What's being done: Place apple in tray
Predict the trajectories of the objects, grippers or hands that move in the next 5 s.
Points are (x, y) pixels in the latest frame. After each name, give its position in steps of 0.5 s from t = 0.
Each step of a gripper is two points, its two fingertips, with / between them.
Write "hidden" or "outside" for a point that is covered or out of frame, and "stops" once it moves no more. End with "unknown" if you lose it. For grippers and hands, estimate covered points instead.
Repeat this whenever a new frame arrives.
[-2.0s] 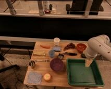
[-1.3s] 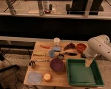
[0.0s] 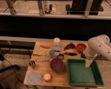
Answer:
robot's right gripper: (87, 65)/(83, 53) (87, 65)/(83, 53) (87, 65)/(83, 53) (87, 65)/(83, 53) (87, 65)/(83, 53) (87, 65)/(83, 53) (86, 66)/(83, 53) (84, 69)/(79, 56) (79, 72)/(75, 59) (75, 76)/(70, 61) (71, 79)/(66, 64)

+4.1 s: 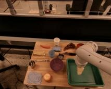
robot's right gripper: (79, 73)/(74, 59) (74, 76)/(70, 62) (70, 80)/(65, 64) (67, 81)/(62, 66) (64, 83)/(59, 67) (61, 84)/(57, 68) (58, 84)/(54, 69) (54, 84)/(51, 68) (50, 84)/(48, 69) (49, 83)/(46, 69) (48, 83)/(46, 69)

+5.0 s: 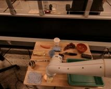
robot's right gripper: (48, 83)/(46, 69) (47, 83)/(45, 69) (47, 83)/(45, 70) (48, 84)/(46, 70) (48, 84)/(46, 71) (48, 85)/(47, 72) (49, 85)/(47, 72) (46, 83)/(44, 70) (46, 84)/(44, 71) (45, 81)/(44, 73) (45, 78)/(45, 74)

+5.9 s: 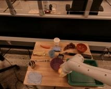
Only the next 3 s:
yellow-red apple: (62, 71) (70, 65) (72, 66) (75, 67) (77, 68) (79, 69) (80, 70)
robot's right gripper: (60, 71)/(60, 69) (69, 65)/(69, 64) (73, 66)/(73, 65) (74, 68)/(75, 67) (77, 69)/(77, 69) (77, 72)/(80, 66) (78, 75)/(82, 64)

